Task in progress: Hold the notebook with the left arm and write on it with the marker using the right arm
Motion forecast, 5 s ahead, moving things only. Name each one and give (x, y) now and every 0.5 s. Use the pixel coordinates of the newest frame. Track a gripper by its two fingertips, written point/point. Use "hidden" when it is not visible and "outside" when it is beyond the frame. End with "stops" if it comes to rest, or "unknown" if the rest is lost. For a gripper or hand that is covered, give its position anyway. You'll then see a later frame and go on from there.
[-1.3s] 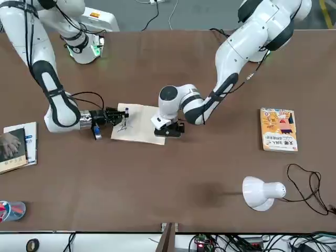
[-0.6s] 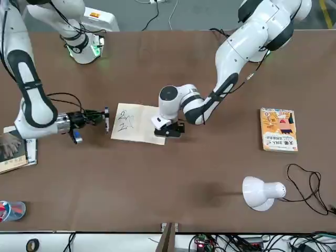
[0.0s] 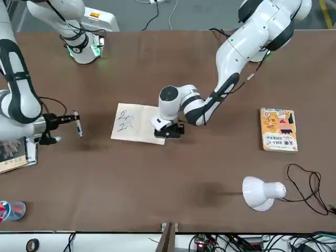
blue and white marker: (78, 124) (62, 134) (60, 138) (59, 141) (58, 143) (60, 145) stops
left gripper: (79, 119)/(79, 116) (64, 128)/(62, 126) (61, 133)/(60, 130) (59, 136)/(58, 133) (59, 137)/(58, 134) (60, 138)/(59, 136) (62, 138)/(60, 135) (63, 138)/(61, 134) (56, 141)/(54, 136) (58, 136)/(56, 130) (51, 122)/(51, 115)
right gripper: (156, 132)/(159, 130) (155, 133)/(158, 131) (159, 135)/(161, 133) (165, 136)/(167, 134) (179, 138)/(181, 136) (202, 139)/(201, 135) (215, 136)/(213, 131) (226, 132)/(224, 127) (247, 124)/(245, 119) (271, 113)/(269, 109) (286, 104)/(284, 99)

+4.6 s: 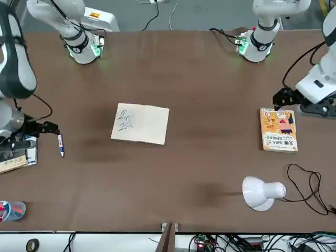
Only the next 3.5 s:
left gripper: (59, 133)/(58, 128) (49, 120)/(50, 112) (39, 111)/(41, 102) (30, 109)/(31, 100) (22, 108)/(24, 99) stops
right gripper: (276, 111)/(275, 106) (288, 102)/(287, 97) (297, 93)/(296, 88) (302, 84)/(302, 79) (307, 76)/(307, 72) stops

